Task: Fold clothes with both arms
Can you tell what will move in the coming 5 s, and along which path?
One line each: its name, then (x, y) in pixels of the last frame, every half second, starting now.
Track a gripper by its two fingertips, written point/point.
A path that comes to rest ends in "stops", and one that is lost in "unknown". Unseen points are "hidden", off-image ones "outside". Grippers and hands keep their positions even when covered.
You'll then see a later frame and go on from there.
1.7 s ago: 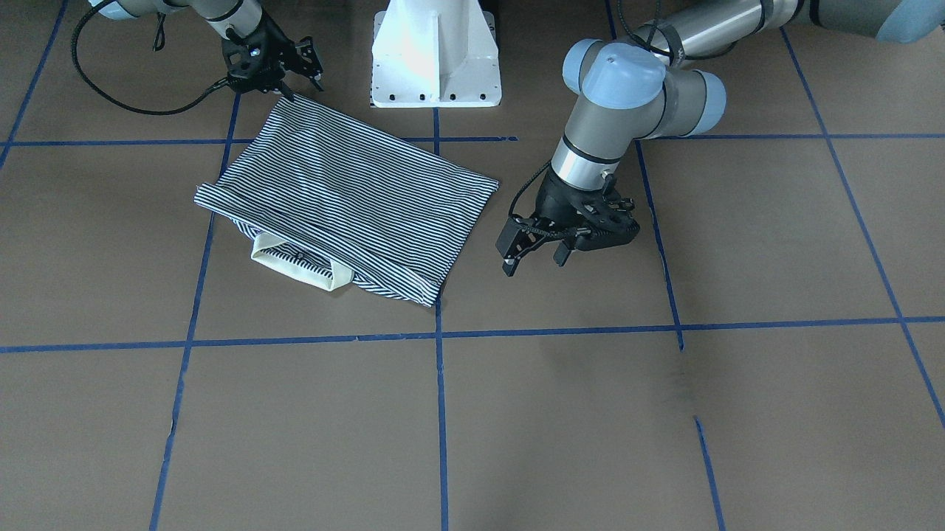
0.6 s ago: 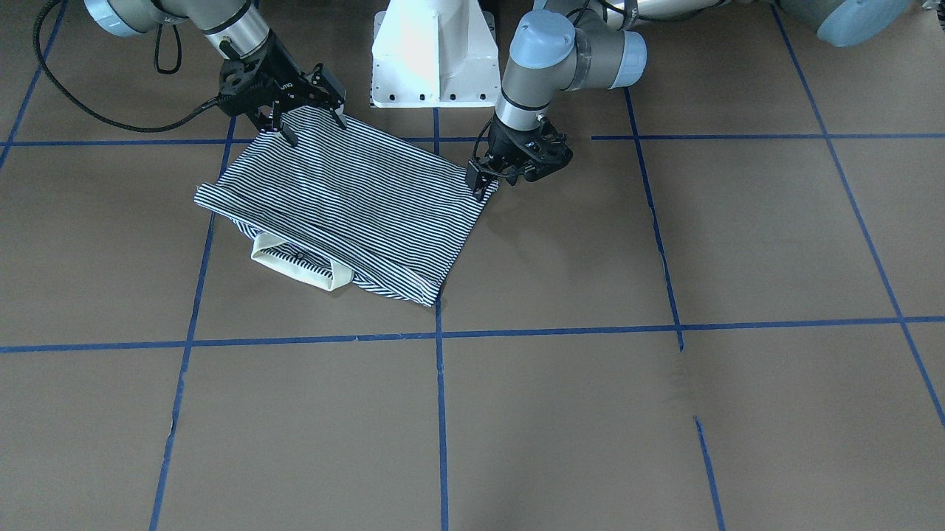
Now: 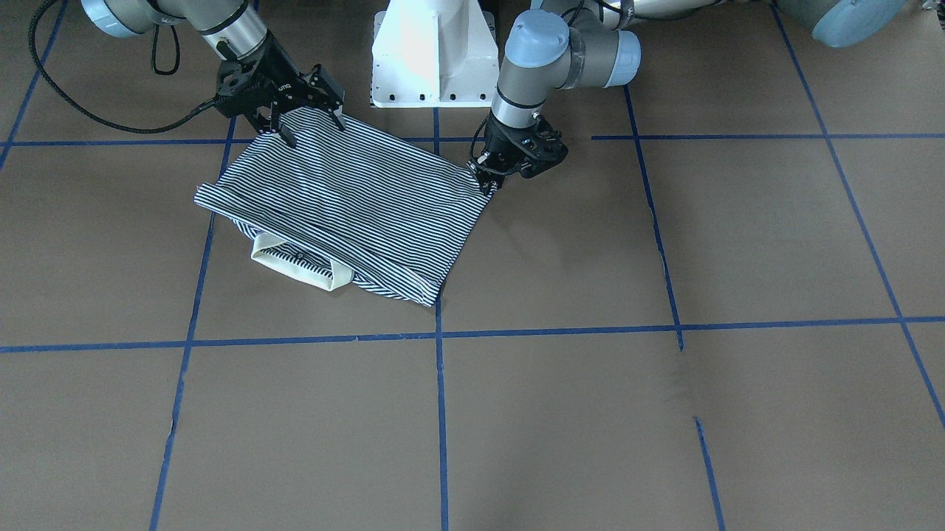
striped shirt with white collar: (350, 202) (378, 216) (406, 230) (432, 255) (450, 281) (457, 293) (464, 304) stops
robot's left gripper: (497, 186)/(481, 194) (490, 190)/(489, 190) (530, 236)/(529, 236) (558, 322)/(556, 323) (544, 405)/(542, 405) (555, 420)/(550, 422) (582, 405)/(540, 416) (617, 331)/(561, 337) (622, 287)/(564, 291) stops
robot's right gripper: (344, 131)/(299, 148) (344, 131)/(298, 148) (344, 130)/(299, 148) (343, 133)/(297, 150) (339, 136)/(294, 152) (338, 138)/(293, 154) (338, 151)/(291, 166) (378, 169)/(327, 181) (415, 179)/(372, 187) (420, 166)/(384, 180) (425, 176)/(398, 187)

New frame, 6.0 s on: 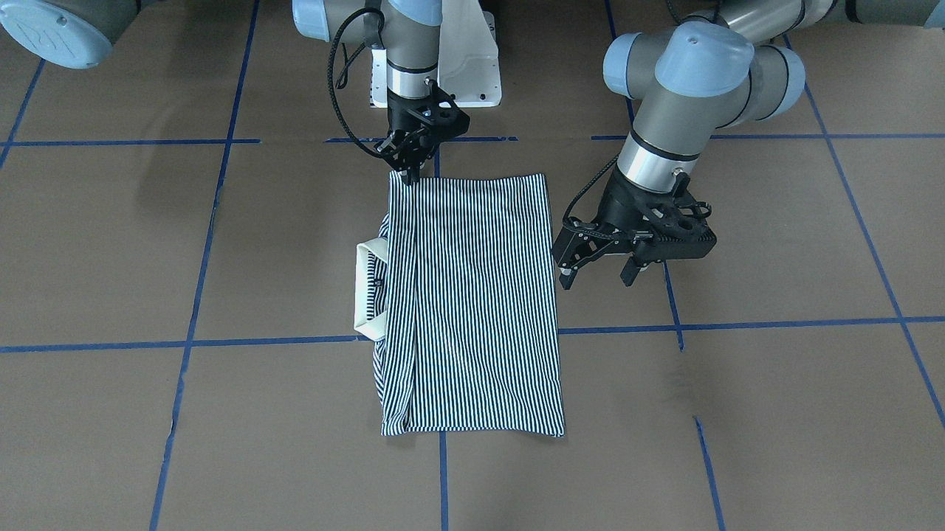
striped shirt with white collar: (465, 305) (465, 305) (465, 305) (465, 305) (465, 305) (465, 304) (459, 300) (452, 296) stops
robot's right gripper: (414, 183)/(410, 185) (425, 176)/(400, 187) (421, 178)/(397, 189) (409, 185)/(408, 186) (402, 186)/(401, 186) (369, 189)/(369, 189) (353, 186)/(353, 186) (343, 182)/(339, 182) (354, 202)/(319, 209) (379, 260)/(327, 271) (385, 275)/(334, 287)

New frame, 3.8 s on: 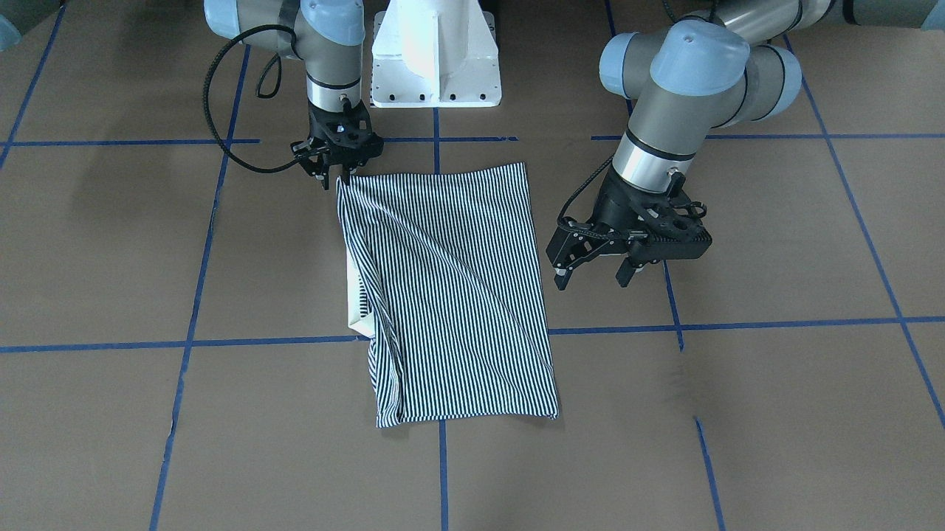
striped shirt with white collar: (449, 294) (449, 294) (449, 294) (446, 294) (433, 296) (420, 298) (412, 299) stops
robot's left gripper: (617, 285)/(560, 287) (618, 285)/(560, 287) (621, 287)/(563, 288) (621, 287)/(563, 288) (620, 287)/(562, 288) (620, 286)/(561, 286) (619, 285)/(561, 286) (619, 282)/(560, 281) (619, 261)/(557, 254) (616, 252)/(553, 243) (616, 251)/(553, 242)
robot's right gripper: (346, 186)/(329, 190) (371, 231)/(319, 241) (383, 273)/(332, 285) (383, 276)/(332, 288) (373, 280)/(322, 291) (316, 296)/(261, 308) (285, 304)/(227, 318) (328, 328)/(268, 344) (373, 355)/(314, 373) (363, 358)/(306, 376) (362, 365)/(306, 383)

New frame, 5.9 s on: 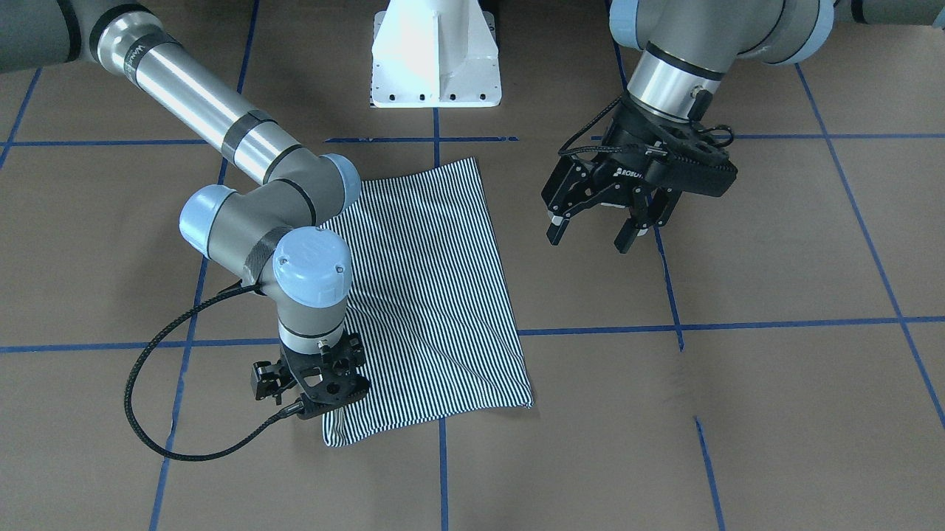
robot's left gripper: (616, 251)/(553, 242) (615, 250)/(552, 241) (584, 227)/(528, 224) (515, 168)/(473, 182) (492, 140)/(457, 160) (484, 155)/(452, 178) (481, 161)/(453, 182) (477, 165)/(456, 180) (467, 172)/(466, 173) (470, 162)/(469, 163) (477, 163)/(475, 164)
robot's right gripper: (339, 383)/(282, 403) (279, 415)/(214, 440) (296, 388)/(231, 416) (292, 305)/(231, 323) (290, 266)/(231, 281) (304, 259)/(246, 272) (305, 259)/(247, 272) (304, 260)/(246, 272) (304, 260)/(246, 272) (323, 249)/(269, 250) (377, 215)/(331, 202)

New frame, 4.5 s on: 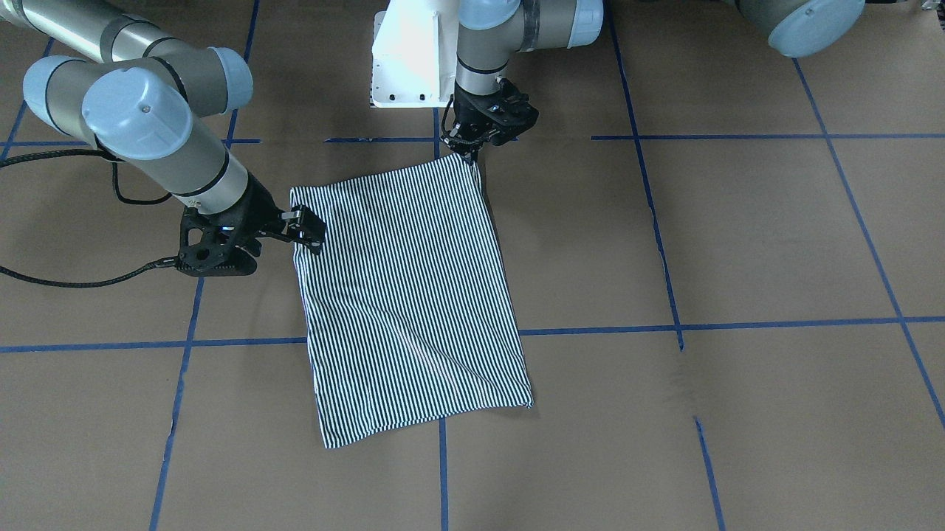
striped shirt with white collar: (409, 299) (410, 300) (411, 301) (411, 301) (411, 301) (411, 301) (411, 301) (412, 300) (413, 300) (418, 286) (424, 265)
robot's left gripper: (470, 163)/(469, 163) (476, 163)/(475, 164) (478, 165)/(477, 166) (478, 166)/(477, 166) (479, 166)/(478, 167) (480, 166)/(479, 167) (480, 166)/(479, 166) (480, 166)/(479, 166) (480, 166)/(479, 167) (481, 167)/(479, 168) (483, 149)/(482, 150)
robot's right gripper: (320, 251)/(265, 253) (374, 218)/(328, 205) (376, 206)/(338, 185) (366, 205)/(331, 181) (364, 205)/(330, 180) (369, 210)/(334, 185) (369, 210)/(335, 185) (365, 209)/(342, 192) (361, 201)/(359, 199) (365, 197)/(363, 195) (369, 187)/(367, 186)

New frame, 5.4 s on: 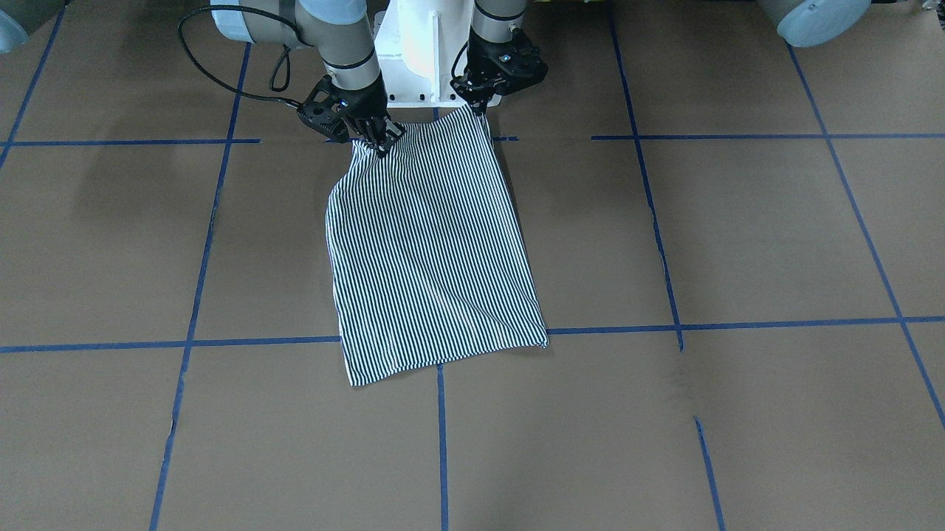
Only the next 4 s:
striped shirt with white collar: (430, 246) (433, 263) (437, 279) (439, 291) (440, 297) stops
robot's left gripper: (478, 113)/(477, 114) (483, 120)/(482, 121) (504, 180)/(503, 181) (516, 227)/(515, 227) (521, 257)/(519, 258) (607, 343)/(576, 371) (623, 353)/(586, 384) (626, 350)/(587, 380) (692, 366)/(650, 396)
robot's right gripper: (384, 157)/(382, 156) (388, 165)/(386, 164) (387, 227)/(384, 226) (410, 298)/(407, 297) (414, 323)/(410, 321) (414, 411)/(376, 396) (406, 420)/(348, 404) (435, 356)/(377, 346) (434, 334)/(379, 328)

